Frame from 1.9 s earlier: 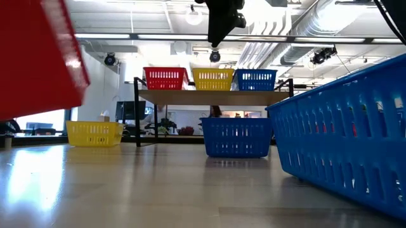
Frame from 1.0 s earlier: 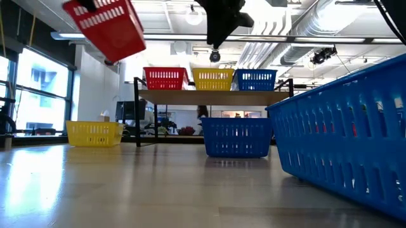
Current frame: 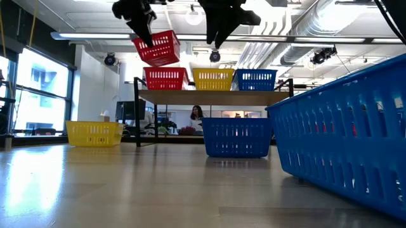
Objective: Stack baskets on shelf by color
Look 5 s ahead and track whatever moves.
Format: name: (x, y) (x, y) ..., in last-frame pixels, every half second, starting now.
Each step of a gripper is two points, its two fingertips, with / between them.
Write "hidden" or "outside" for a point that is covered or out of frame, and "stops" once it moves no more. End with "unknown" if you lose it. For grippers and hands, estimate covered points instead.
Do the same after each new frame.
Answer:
red plastic basket: (157, 49) (164, 54) (165, 59) (166, 61) (166, 70) (167, 77) stops
robot's left gripper: (152, 48)/(152, 48) (160, 53)/(160, 53) (159, 59)/(159, 59) (162, 58)/(162, 58) (164, 58)/(164, 58) (168, 46)/(168, 44) (159, 47)/(158, 42) (158, 46)/(156, 41) (156, 35)/(153, 28) (153, 29)/(151, 20) (153, 30)/(152, 22)
robot's right gripper: (210, 44)/(215, 47) (210, 46)/(216, 49) (210, 46)/(216, 49) (210, 46)/(216, 49) (210, 46)/(216, 49) (213, 40)/(219, 43) (247, 30)/(252, 33) (268, 8)/(270, 13) (361, 14)/(358, 20) outside outside

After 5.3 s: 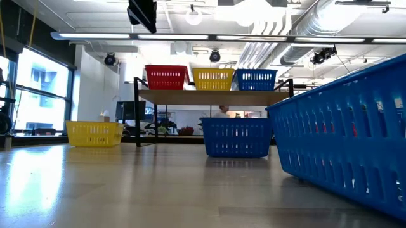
yellow plastic basket: hidden hidden hidden (401, 37) (316, 31) (265, 27) (228, 25) (217, 35) (217, 50) (218, 57) (217, 58)
robot's left gripper: (154, 32)/(153, 24) (154, 32)/(153, 24) (154, 32)/(151, 24) (154, 32)/(150, 27) (147, 39)/(145, 35) (143, 43)/(140, 39) (141, 44)/(141, 40) stops
robot's right gripper: outside outside outside outside (309, 9)/(309, 9) (247, 15)/(247, 15) (224, 24)/(224, 24) (217, 32)/(217, 32) (218, 55)/(218, 55) (220, 61)/(220, 61) (221, 62)/(221, 62)

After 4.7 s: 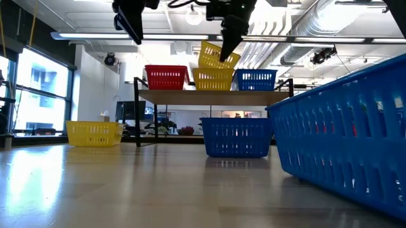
yellow plastic basket: (218, 58) (216, 58) (214, 65) (214, 68) (214, 72) (214, 77) stops
robot's left gripper: (140, 44)/(141, 40) (140, 44)/(141, 40) (140, 44)/(141, 40) (140, 44)/(141, 39) (140, 37)/(140, 32) (141, 33)/(140, 27) (143, 22)/(139, 15) (124, 48)/(118, 43) (116, 52)/(108, 47) (117, 42)/(110, 37) (116, 42)/(110, 37)
robot's right gripper: (221, 62)/(221, 62) (218, 60)/(218, 60) (216, 56)/(216, 56) (215, 45)/(216, 46) (221, 61)/(223, 62) (215, 45)/(218, 47) (226, 21)/(230, 24) (247, 20)/(252, 23) (245, 47)/(251, 49) (292, 76)/(298, 75) (266, 103)/(275, 105)

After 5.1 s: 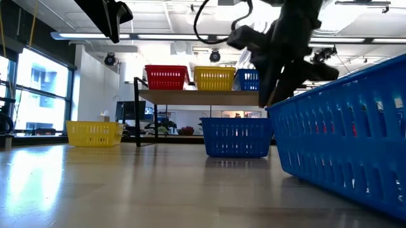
blue plastic basket: (237, 137) (236, 137) (235, 125) (229, 71) (230, 21) (248, 33) (255, 47) (253, 58) (253, 68) (254, 75) (254, 77)
robot's left gripper: (116, 42)/(110, 37) (116, 42)/(109, 37) (117, 42)/(109, 37) (118, 43)/(111, 39) (119, 43)/(112, 39) (119, 43)/(112, 39) (119, 43)/(112, 39) (119, 43)/(112, 39) (119, 43)/(112, 39) (119, 43)/(111, 39) (110, 46)/(102, 42)
robot's right gripper: (262, 109)/(271, 112) (263, 126)/(271, 129) (270, 129)/(270, 130) (255, 72)/(255, 72) (248, 17)/(248, 17) (270, 29)/(270, 29) (272, 42)/(272, 42) (270, 55)/(270, 55) (267, 64)/(267, 64) (267, 65)/(273, 67) (266, 43)/(271, 46)

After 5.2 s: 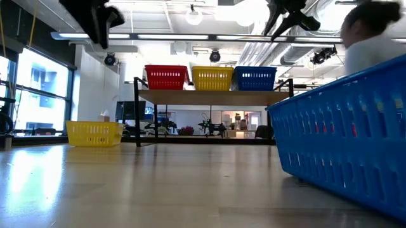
yellow plastic basket: (95, 134) (95, 134) (95, 134) (95, 134) (96, 134) (91, 125) (94, 84) (114, 34) (138, 23) (154, 34) (161, 48)
robot's left gripper: (105, 48)/(98, 44) (93, 80)/(88, 82) (94, 105)/(89, 108) (90, 123)/(85, 128) (86, 128)/(85, 130) (79, 122)/(79, 122) (81, 78)/(81, 78) (96, 21)/(96, 21) (119, 10)/(119, 10) (130, 29)/(129, 29) (133, 45)/(133, 45)
robot's right gripper: (264, 37)/(269, 41) (255, 25)/(259, 29) (254, 24)/(257, 28) (254, 24)/(258, 28) (254, 24)/(258, 28) (254, 24)/(258, 28) (255, 25)/(259, 29) (255, 17)/(259, 22) (252, 7)/(257, 13) (217, 5)/(222, 12) (192, 22)/(198, 29)

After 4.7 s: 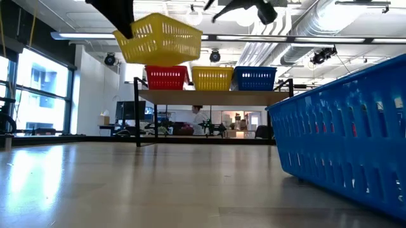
yellow plastic basket: (159, 41) (162, 49) (165, 50) (163, 49) (161, 52) (167, 59) (183, 64) (191, 28) (207, 8) (217, 15) (218, 32)
robot's left gripper: (131, 37)/(131, 37) (133, 48)/(133, 48) (137, 47)/(137, 47) (139, 46)/(139, 46) (144, 46)/(141, 47) (142, 47)/(129, 50) (132, 37)/(119, 40) (138, 21)/(129, 22) (137, 17)/(132, 17) (139, 26)/(136, 25) (138, 32)/(138, 31)
robot's right gripper: (205, 12)/(211, 19) (188, 23)/(194, 30) (192, 32)/(199, 38) (187, 47)/(193, 53) (188, 50)/(189, 50) (197, 58)/(197, 58) (214, 66)/(214, 66) (217, 27)/(217, 27) (227, 5)/(227, 5) (236, 15)/(236, 15) (230, 37)/(230, 37)

